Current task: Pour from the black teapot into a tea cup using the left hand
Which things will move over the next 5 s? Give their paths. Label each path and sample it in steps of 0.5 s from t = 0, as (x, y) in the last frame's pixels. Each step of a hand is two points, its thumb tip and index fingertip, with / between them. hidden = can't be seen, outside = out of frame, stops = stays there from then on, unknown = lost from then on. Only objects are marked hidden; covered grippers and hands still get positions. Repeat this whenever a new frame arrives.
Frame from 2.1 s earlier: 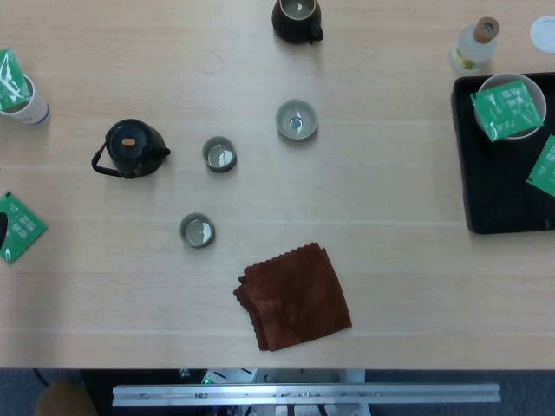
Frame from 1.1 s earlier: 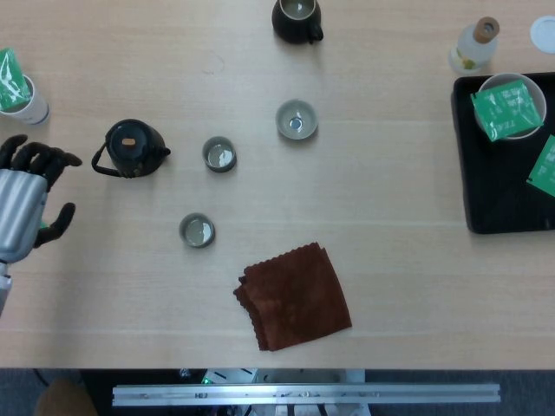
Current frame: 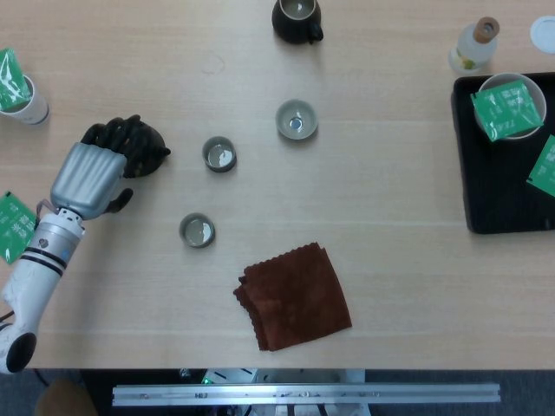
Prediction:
five-fingered robot hand: (129, 191)/(144, 137) (113, 164)/(128, 101) (113, 133)/(122, 63) (131, 117)/(129, 70) (159, 105)/(135, 96) (175, 98)/(149, 86) (177, 100)/(148, 89) (176, 107)/(144, 102) (174, 114)/(141, 111) (168, 122)/(134, 118) (165, 127)/(130, 121)

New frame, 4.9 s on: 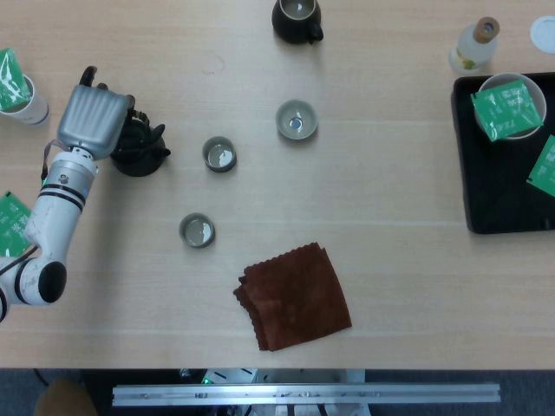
black teapot: (135, 148) (138, 153) (141, 155) (141, 156) (140, 159) (135, 164) (133, 153) (115, 149) (92, 141) (82, 132) (87, 149)
five-fingered robot hand: (163, 127)/(128, 120) (172, 127)/(136, 124) (184, 136)/(147, 129) (186, 139)/(148, 132) (183, 144)/(145, 136) (180, 144)/(140, 135) (175, 140)/(134, 131) (161, 123)/(119, 118) (133, 114)/(92, 109) (112, 101)/(84, 108) (108, 116)/(89, 124)

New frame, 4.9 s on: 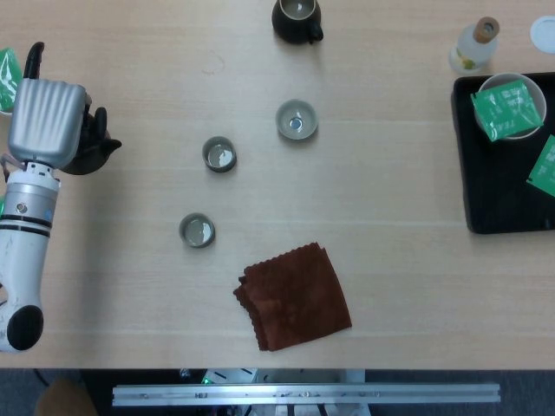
black teapot: (82, 144) (111, 169) (147, 198) (151, 202) (146, 199) (149, 190) (147, 192) (152, 198) (154, 190) (154, 180) (139, 169)
five-fingered robot hand: (101, 109)/(82, 117) (136, 142)/(117, 151) (179, 176)/(160, 185) (188, 189)/(171, 198) (183, 192)/(167, 203) (179, 198)/(173, 208) (180, 200)/(173, 210) (188, 188)/(173, 198) (182, 173)/(164, 179) (173, 162)/(157, 166) (150, 149)/(135, 154)

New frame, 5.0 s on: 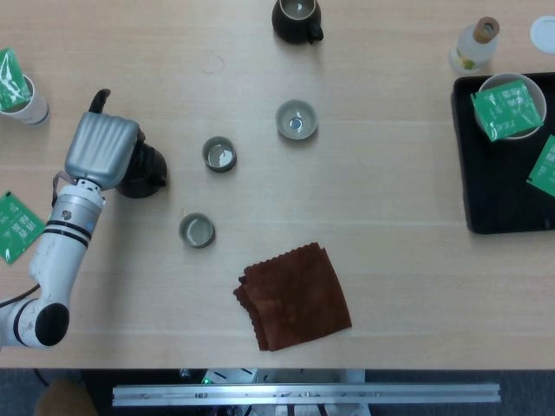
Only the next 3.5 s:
black teapot: (139, 169) (132, 167) (124, 166) stops
five-fingered robot hand: (150, 149)/(135, 154) (141, 145)/(126, 151) (140, 145)/(123, 154) (145, 145)/(126, 154) (157, 143)/(141, 147) (141, 146)/(132, 141) (97, 163)/(94, 153) (29, 195)/(22, 180)

